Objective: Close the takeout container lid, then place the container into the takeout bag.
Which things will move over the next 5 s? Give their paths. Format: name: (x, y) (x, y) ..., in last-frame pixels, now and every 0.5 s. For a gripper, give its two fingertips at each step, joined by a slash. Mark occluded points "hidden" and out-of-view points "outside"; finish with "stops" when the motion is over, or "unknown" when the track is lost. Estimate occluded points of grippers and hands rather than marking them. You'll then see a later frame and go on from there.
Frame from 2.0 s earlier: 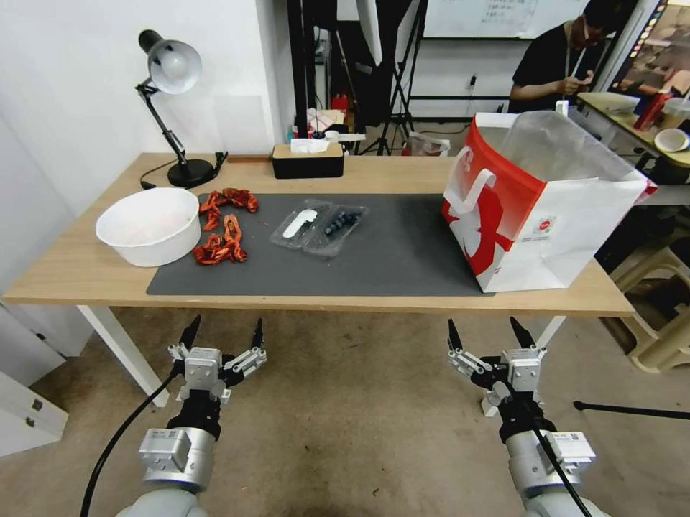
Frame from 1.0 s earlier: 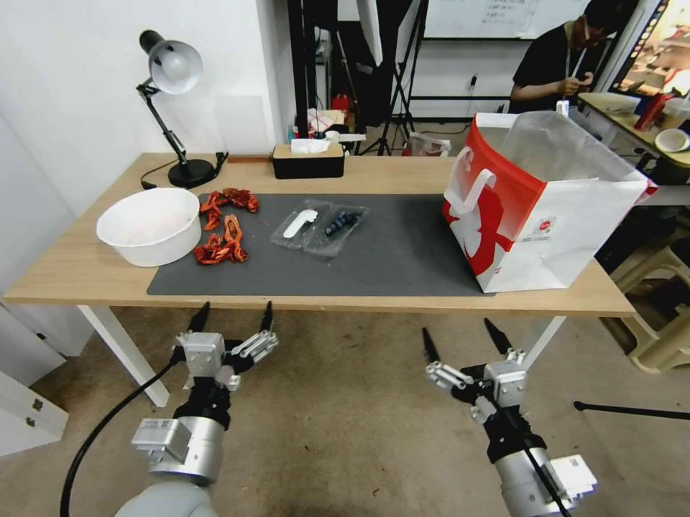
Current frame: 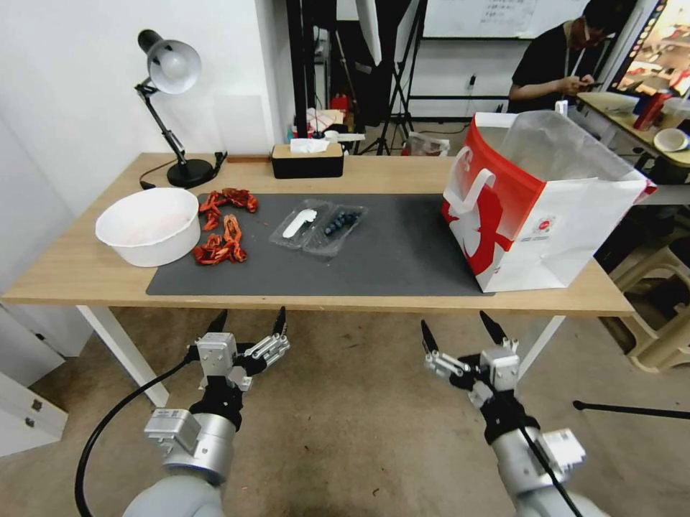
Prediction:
robot's left gripper: (228, 311)/(283, 308) (221, 319)/(275, 315) (213, 322)/(266, 318) (209, 324)/(262, 320) (207, 325)/(260, 320) (206, 324)/(259, 319) (207, 324)/(260, 318) stops
robot's right gripper: (479, 313)/(423, 323) (438, 269)/(391, 278) (384, 238)/(341, 247) (361, 226)/(321, 233) (357, 234)/(317, 239) (364, 239)/(325, 243) (376, 241)/(337, 243) (389, 238)/(349, 240) (400, 238)/(361, 239) (399, 234)/(360, 235) (428, 219)/(384, 227)

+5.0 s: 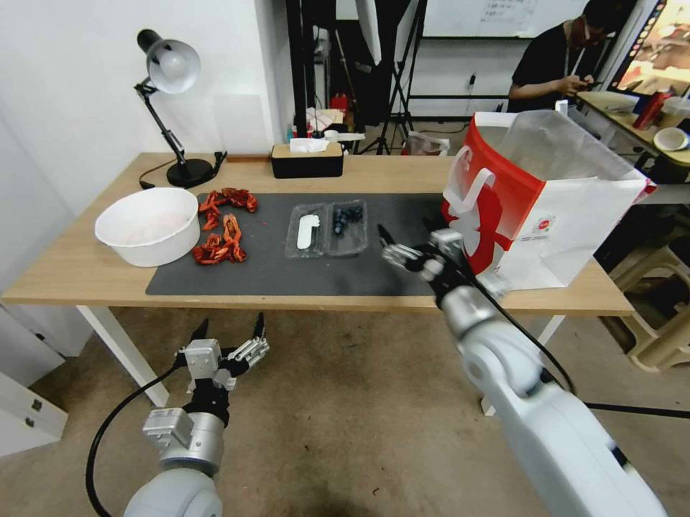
clear plastic clamshell container: (327, 228) (327, 228) (327, 228) (327, 228) (327, 228) (328, 228) (329, 227) (330, 225) (338, 221) (347, 222) (348, 223)
robot's left gripper: (210, 320)/(262, 314) (217, 321)/(268, 315) (230, 310)/(275, 297) (299, 284)/(324, 254) (325, 260)/(349, 230) (318, 262)/(341, 232) (316, 260)/(338, 229) (316, 254)/(335, 223) (313, 228)/(332, 199) (351, 219)/(373, 192) (366, 231)/(383, 216)
robot's right gripper: (428, 219)/(384, 227) (459, 295)/(409, 305) (458, 325)/(409, 335) (447, 335)/(397, 348) (446, 344)/(396, 355) (446, 343)/(397, 353) (448, 344)/(399, 354) (447, 348)/(398, 358) (443, 350)/(393, 362) (445, 352)/(395, 363) (442, 336)/(394, 345)

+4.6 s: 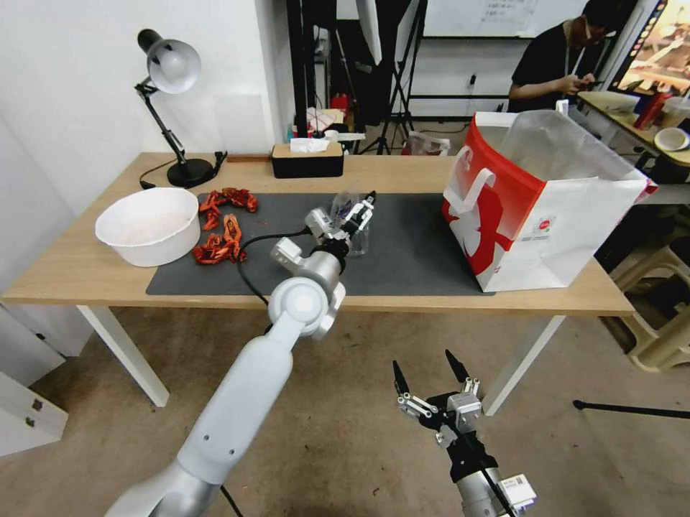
clear plastic clamshell container: (348, 223) (348, 224) (348, 224) (348, 224) (348, 224) (349, 224) (346, 226) (351, 226) (356, 226) (359, 199) (371, 134)
robot's left gripper: (357, 221)/(379, 194) (365, 233)/(379, 221) (363, 235)/(363, 234) (357, 235)/(357, 235) (350, 236)/(350, 236) (349, 236)/(349, 236) (348, 235)/(348, 235) (319, 224)/(319, 224) (265, 240)/(280, 238) (208, 286)/(249, 287) (195, 315)/(243, 314)
robot's right gripper: (445, 352)/(395, 363) (444, 322)/(398, 328) (436, 248)/(413, 230) (403, 220)/(377, 198) (376, 235)/(346, 218) (362, 237)/(335, 222) (354, 237)/(343, 231) (349, 233)/(349, 233) (367, 232)/(367, 231) (358, 224)/(357, 224) (378, 143)/(378, 143)

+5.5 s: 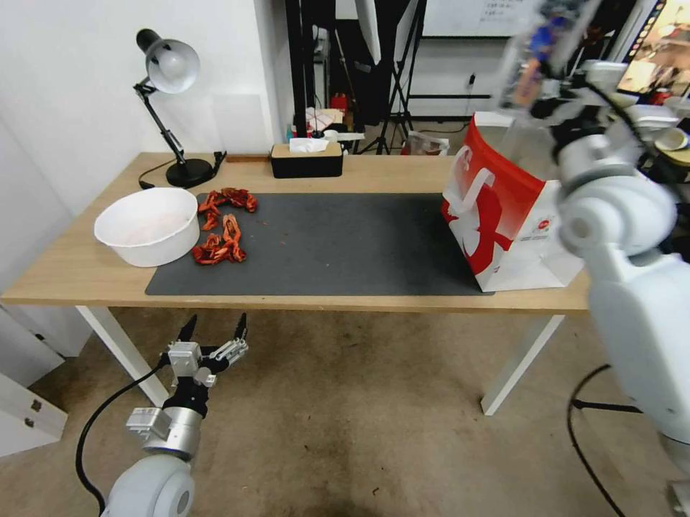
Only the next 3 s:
clear plastic clamshell container: (544, 45) (567, 83) hidden hidden hidden hidden hidden
robot's right gripper: (555, 60)/(555, 60) (592, 99)/(571, 95) (575, 111)/(526, 104) (527, 170)/(467, 179) (508, 286)/(454, 292) (497, 315)/(446, 317) (496, 318)/(446, 319)

